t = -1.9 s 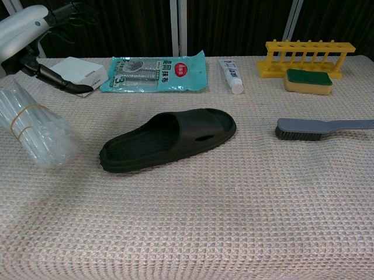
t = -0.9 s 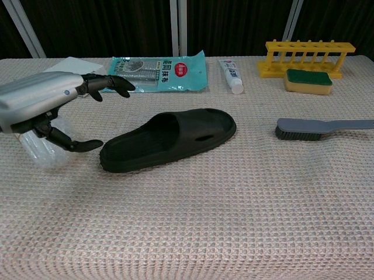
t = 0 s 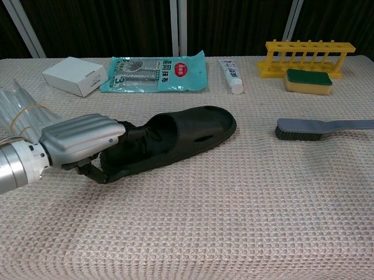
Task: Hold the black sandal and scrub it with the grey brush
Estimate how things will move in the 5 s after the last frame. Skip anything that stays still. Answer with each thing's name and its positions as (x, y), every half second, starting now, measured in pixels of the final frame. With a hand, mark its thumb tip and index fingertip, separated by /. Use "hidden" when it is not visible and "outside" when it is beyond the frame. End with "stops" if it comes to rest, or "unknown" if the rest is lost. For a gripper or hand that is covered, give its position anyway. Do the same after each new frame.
grey brush: (328, 128) (328, 128) (328, 128) (328, 128) (328, 128) (328, 128) (329, 128) (330, 127) (332, 121) (330, 97) (290, 82)
left robot hand: (127, 171)/(161, 139) (130, 170)/(163, 138) (127, 168)/(162, 138) (127, 168)/(162, 139) (127, 168)/(161, 139) (126, 167)/(160, 139) (125, 167)/(159, 139) (125, 167)/(159, 139) (126, 167)/(159, 140) (127, 165)/(160, 140) (129, 164)/(161, 142)
right robot hand: outside (363, 116)/(335, 66) (344, 128)/(321, 92) (331, 133)/(313, 107) (324, 134)/(310, 114) (322, 136)/(310, 119) (322, 136)/(311, 121) (322, 134)/(313, 120) (324, 127)/(316, 113) (321, 103)/(314, 88) (284, 88)/(276, 73)

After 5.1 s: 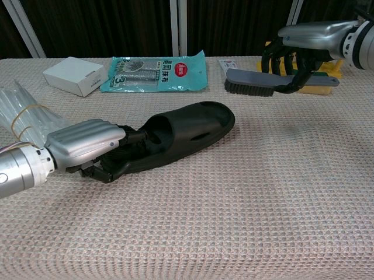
grey brush: (278, 82) (239, 99) (233, 102) (241, 101) (209, 102) (211, 99) (243, 97) (194, 104) (217, 71) (310, 89) (326, 124)
left robot hand: (129, 163)/(161, 142) (126, 164)/(158, 144) (125, 165)/(155, 150) (125, 165)/(151, 153) (124, 165)/(150, 154) (125, 165)/(151, 154) (126, 164)/(151, 154) (126, 164)/(151, 154) (124, 165)/(150, 154) (118, 152)/(144, 138) (102, 116)/(132, 96)
right robot hand: (273, 89)/(265, 74) (235, 105)/(226, 92) (228, 107)/(220, 95) (236, 106)/(228, 95) (206, 107)/(198, 96) (207, 105)/(199, 93) (237, 103)/(229, 92) (189, 110)/(181, 98) (212, 77)/(205, 62) (305, 96)/(294, 81) (324, 132)/(311, 118)

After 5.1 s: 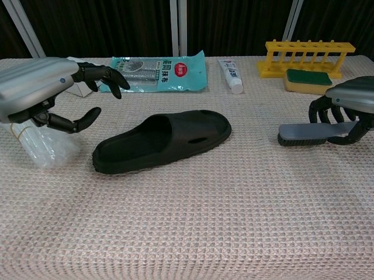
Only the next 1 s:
left robot hand: (99, 108)/(129, 88) (79, 91)/(111, 68) outside
right robot hand: (328, 139)/(314, 125) (343, 153)/(300, 106) outside

